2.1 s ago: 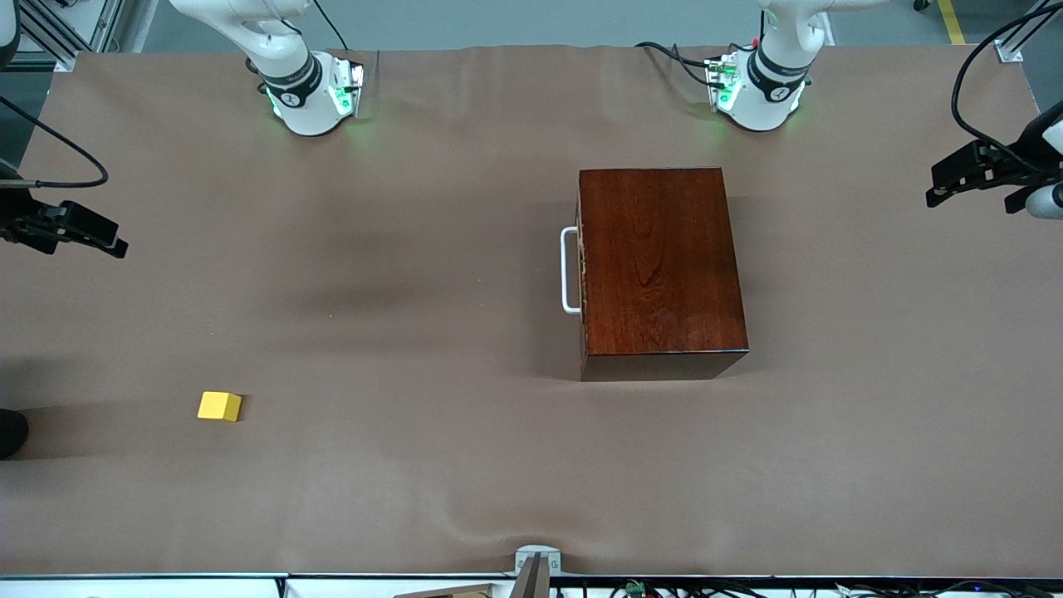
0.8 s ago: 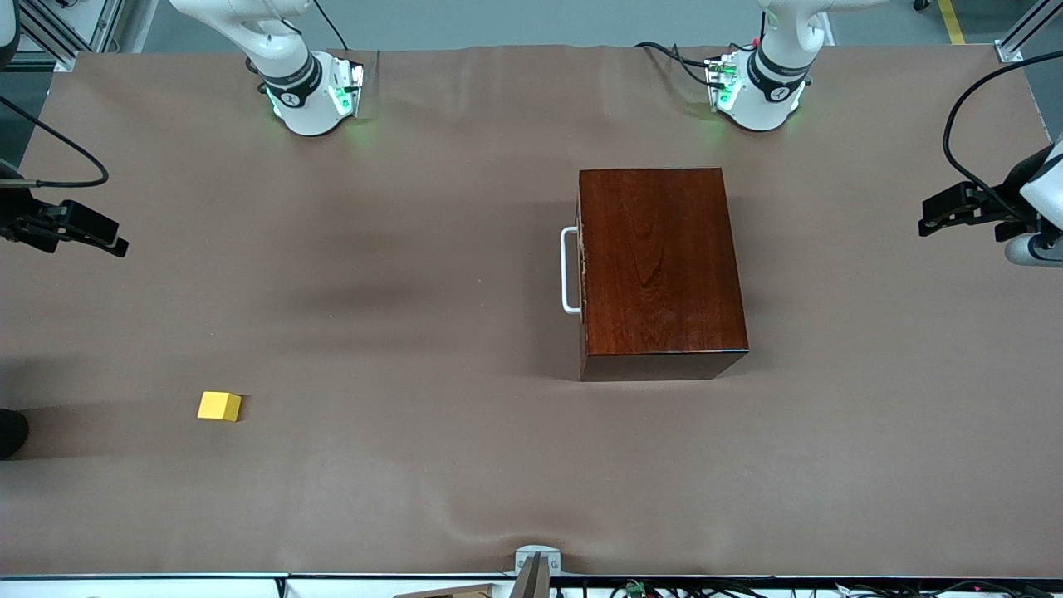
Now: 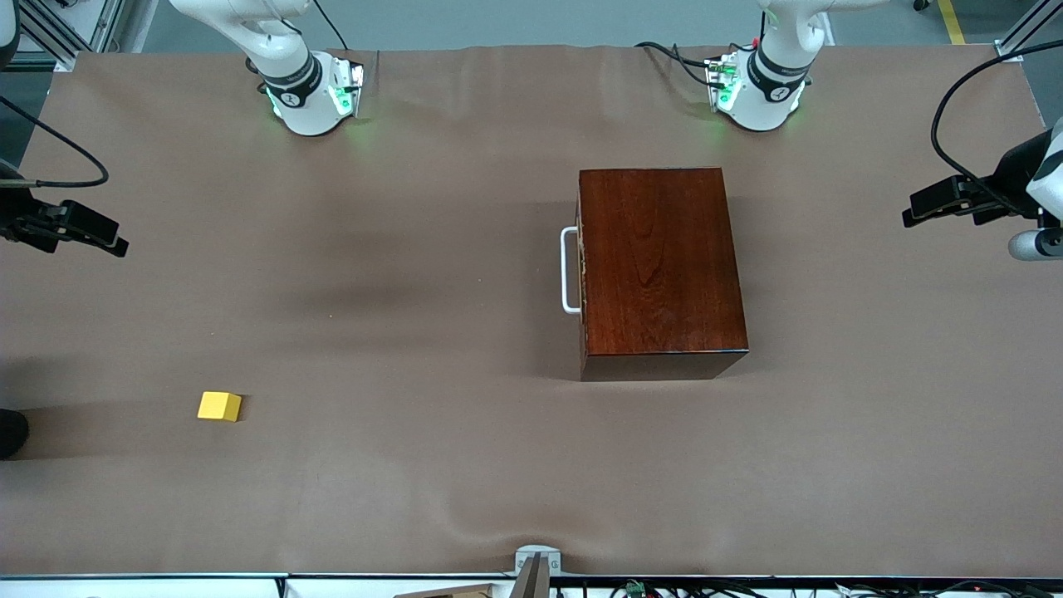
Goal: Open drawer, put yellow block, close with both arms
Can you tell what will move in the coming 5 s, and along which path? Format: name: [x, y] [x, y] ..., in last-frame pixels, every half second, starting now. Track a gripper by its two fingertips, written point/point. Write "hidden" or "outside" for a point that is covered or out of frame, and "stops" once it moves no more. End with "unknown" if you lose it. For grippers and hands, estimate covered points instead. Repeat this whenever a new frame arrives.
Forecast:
robot's left gripper: [908, 220]/[973, 218] [890, 209]/[950, 202] [803, 196]/[859, 184] [751, 191]/[808, 180] [665, 199]/[722, 186] [595, 214]/[650, 200] [503, 221]/[557, 212] [489, 231]/[539, 224] [499, 249]/[546, 241] [513, 263]/[559, 254] [514, 264]/[560, 255]

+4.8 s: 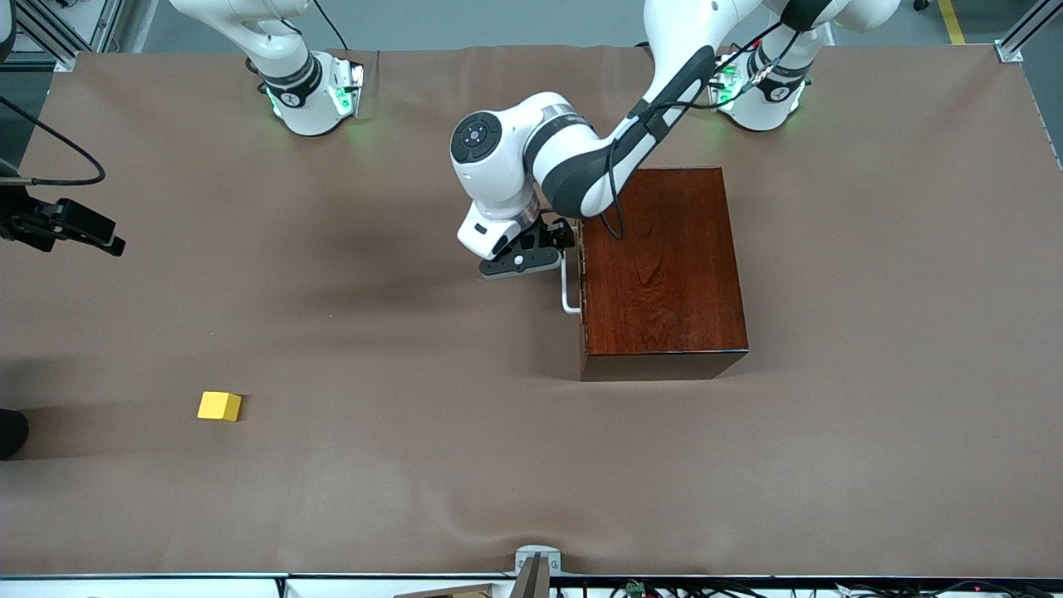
wooden drawer with white handle: [648, 272] [648, 272] [648, 272] [648, 272] [648, 272] [648, 272] [648, 272] [646, 272] [640, 272] [633, 272] [625, 272]
robot's left gripper: [513, 263]/[559, 255] [515, 265]/[561, 256] [517, 268]/[563, 259] [525, 274]/[570, 264] [526, 276]/[570, 267] [526, 281]/[570, 271] [522, 284]/[567, 274] [522, 285]/[566, 274] [513, 292]/[558, 279] [505, 293]/[549, 280] [493, 291]/[538, 279]

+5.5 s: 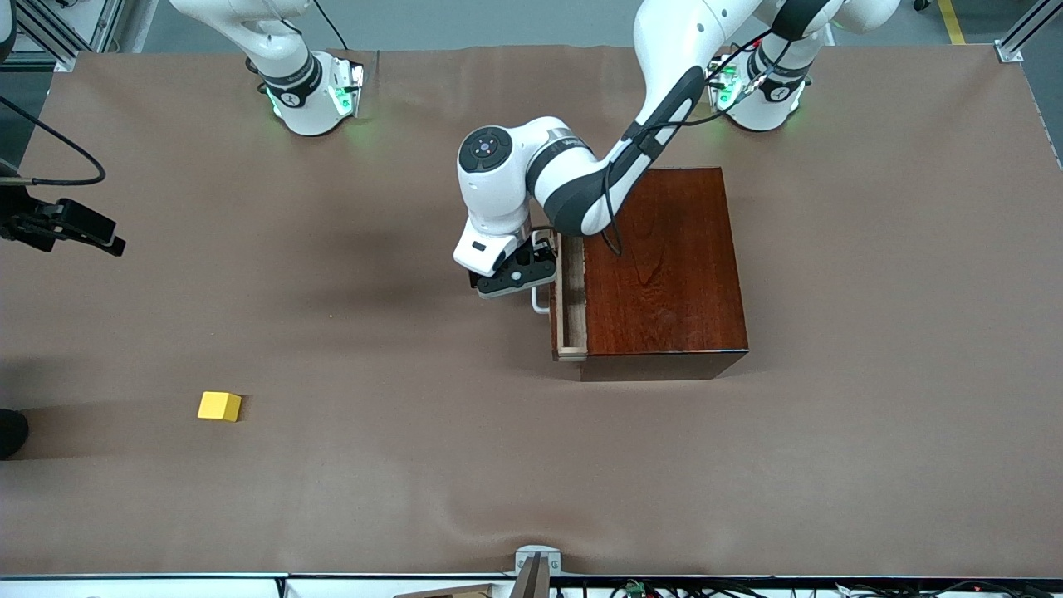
wooden drawer with white handle: [618, 272] [613, 272] [608, 272] [605, 272] [602, 272] [601, 272] [600, 272] [598, 272] stops
robot's left gripper: [492, 290]/[537, 278] [484, 288]/[530, 277] [482, 288]/[527, 276] [478, 286]/[524, 276] [476, 282]/[522, 273] [475, 279]/[521, 272] stops

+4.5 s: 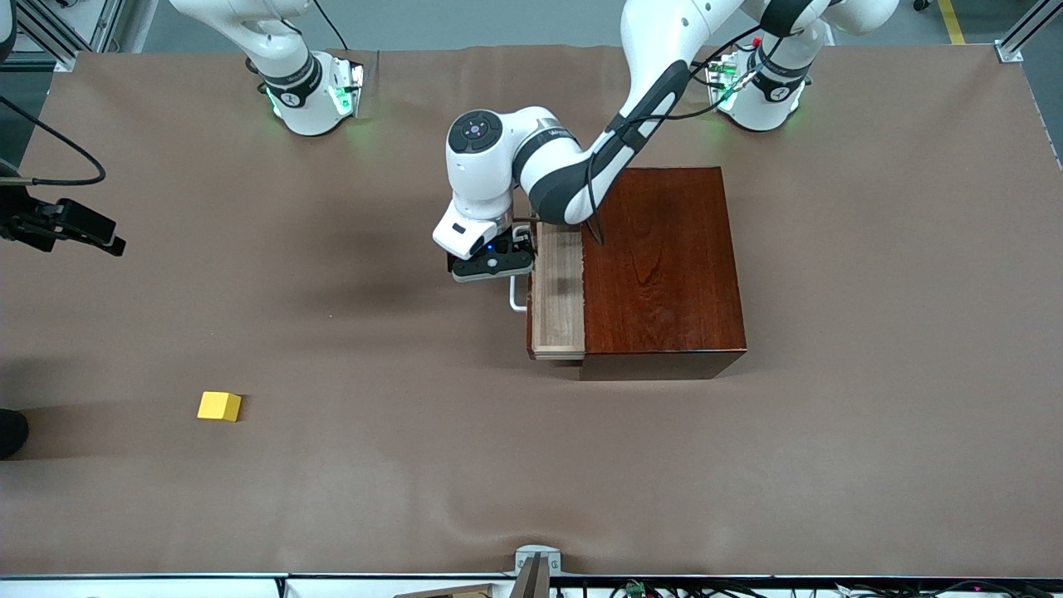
wooden drawer with white handle: [595, 272] [591, 272] [588, 272] [583, 272] [573, 272] stops
robot's left gripper: [468, 277]/[514, 271] [468, 276]/[514, 270] [465, 276]/[511, 270] [453, 273]/[500, 268] [441, 269]/[489, 266] [436, 267]/[483, 265] [435, 265]/[483, 262] [422, 234]/[470, 231] [429, 249]/[481, 244] [493, 270]/[546, 259] [551, 277]/[605, 262]
robot's right gripper: [54, 245]/[119, 249] [54, 245]/[119, 249] [54, 245]/[119, 249] [54, 245]/[119, 249] [54, 245]/[119, 249] [54, 245]/[119, 249] [54, 245]/[119, 249] [54, 245]/[119, 249] [54, 245]/[119, 249] [32, 245]/[97, 249] [37, 288]/[100, 290]

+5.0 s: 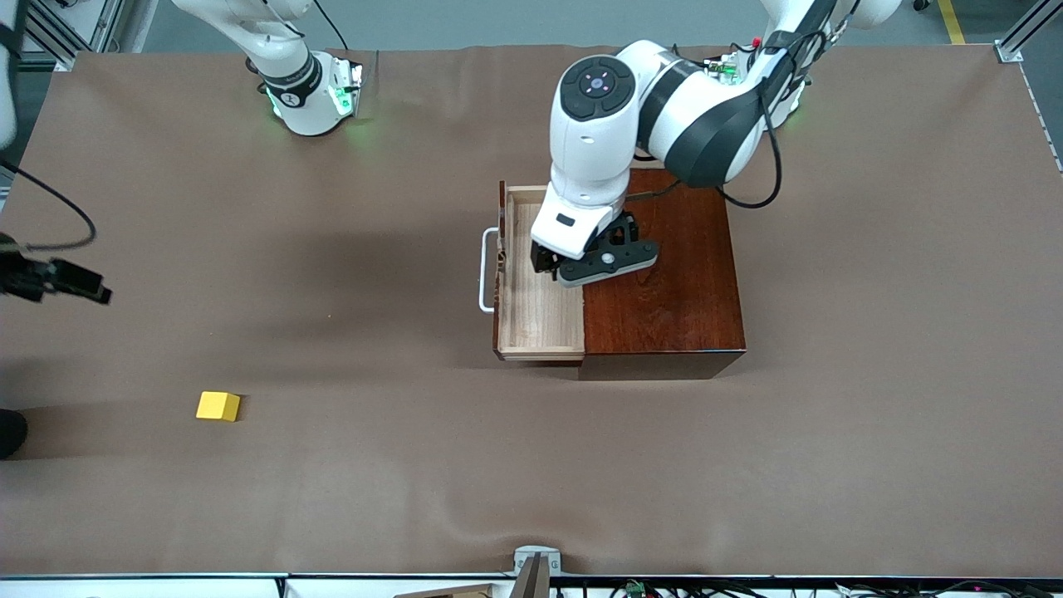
yellow block: [219, 407] [219, 407] [219, 407] [213, 406] [206, 406] [187, 401] [120, 318] [246, 288] [421, 285] [518, 295] [532, 317]
robot's left gripper: [554, 276]/[608, 261] [585, 267]/[639, 252] [645, 262]/[700, 246] [659, 249]/[715, 233] [700, 241]/[758, 228] [761, 230]/[821, 221] [798, 223]/[859, 218] [813, 221]/[875, 217] [856, 207]/[922, 211] [875, 195]/[942, 200] [884, 199]/[952, 203]
robot's right gripper: [41, 293]/[104, 296] [114, 371]/[168, 372] [161, 409]/[209, 410] [186, 412]/[231, 414] [202, 406]/[230, 407] [180, 400]/[208, 400] [105, 315]/[139, 313] [229, 283]/[264, 285] [440, 263]/[472, 270] [511, 301]/[541, 306] [521, 317]/[549, 322]

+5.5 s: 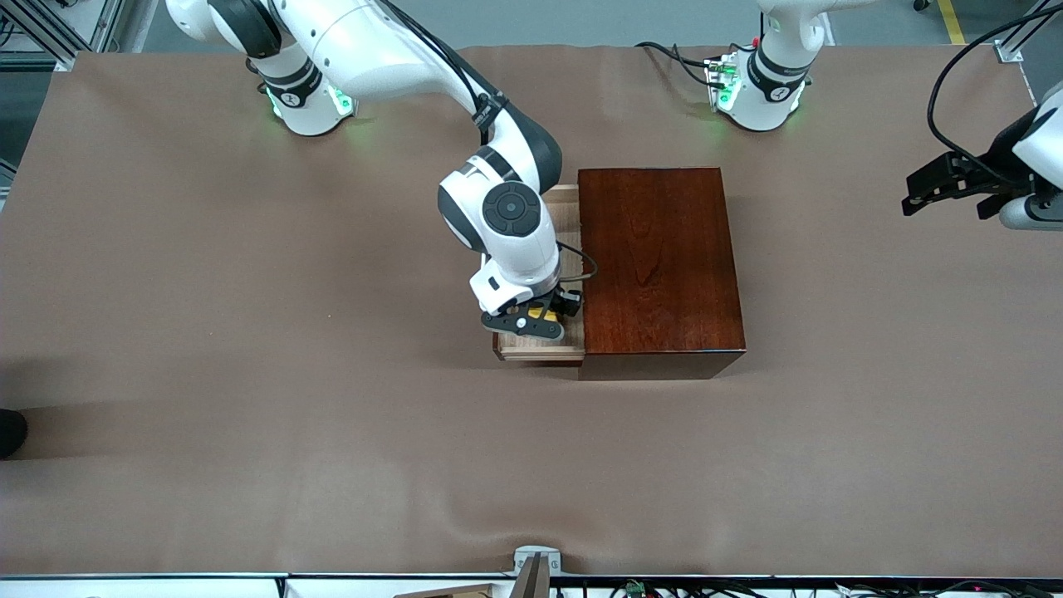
robot's left gripper: [906, 210]/[976, 213] [896, 209]/[966, 213] [877, 214]/[944, 216] [838, 234]/[899, 222] [750, 240]/[807, 220] [653, 251]/[702, 223] [567, 229]/[610, 199] [502, 262]/[537, 227] [470, 281]/[488, 240] [470, 282]/[476, 238] [484, 280]/[490, 238]
robot's right gripper: [531, 311]/[559, 315] [516, 305]/[563, 314] [461, 272]/[515, 285] [290, 257]/[352, 265] [131, 243]/[196, 245] [60, 252]/[127, 252] [58, 252]/[125, 253] [66, 251]/[132, 253] [63, 251]/[129, 254] stops

